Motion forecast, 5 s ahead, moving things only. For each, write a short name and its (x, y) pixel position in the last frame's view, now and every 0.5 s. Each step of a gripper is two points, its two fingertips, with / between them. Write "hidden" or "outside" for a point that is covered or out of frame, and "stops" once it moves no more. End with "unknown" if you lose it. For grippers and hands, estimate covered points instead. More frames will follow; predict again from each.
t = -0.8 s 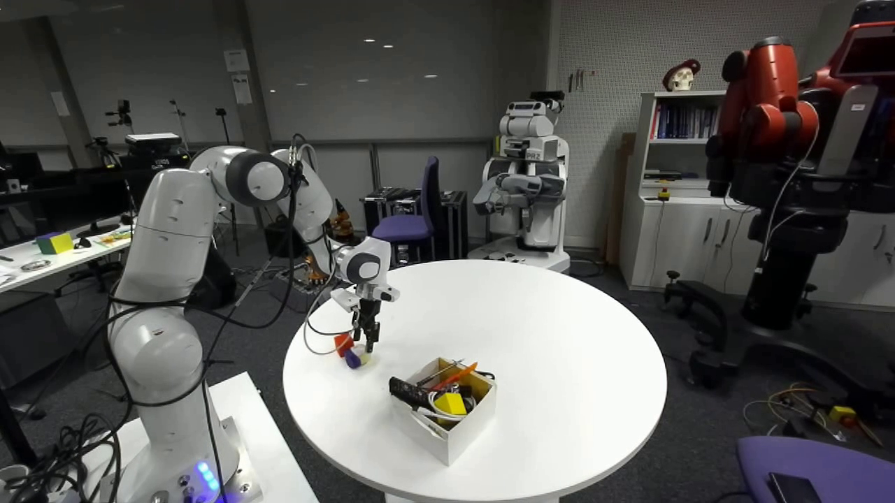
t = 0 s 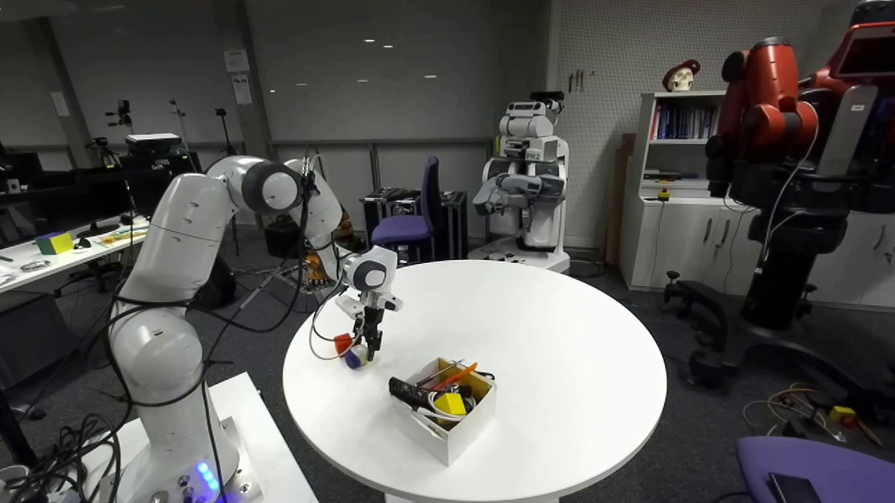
purple and cream block: (357, 358) (368, 349) (380, 341) (410, 328) (427, 340) (432, 354) (444, 368) (461, 381) (473, 391) stops
gripper: (369, 361)/(358, 349) (369, 361)/(360, 351) (390, 349)/(381, 339) (423, 334)/(416, 323) (441, 349)/(436, 335) (444, 363)/(440, 348) (456, 380)/(453, 364) (468, 395)/(468, 378) (464, 377)/(464, 357) (416, 329)/(410, 309) (355, 317)/(342, 299)

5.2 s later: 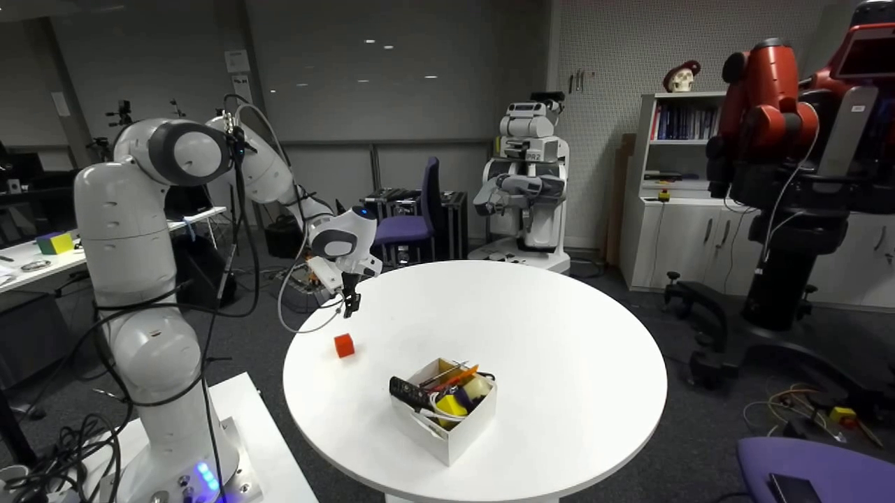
red cube: (344, 345) (344, 345) (344, 345) (344, 345) (344, 345) (344, 345) (355, 335) (383, 336) (417, 345) (432, 362) (432, 370)
gripper: (347, 317)/(333, 299) (357, 330)/(342, 314) (352, 339)/(342, 326) (351, 341)/(343, 329) (351, 347)/(342, 336) (348, 348)/(342, 341) (351, 342)/(346, 336) (390, 333)/(388, 326) (420, 352)/(422, 344) (432, 368)/(436, 359) (432, 370)/(439, 358)

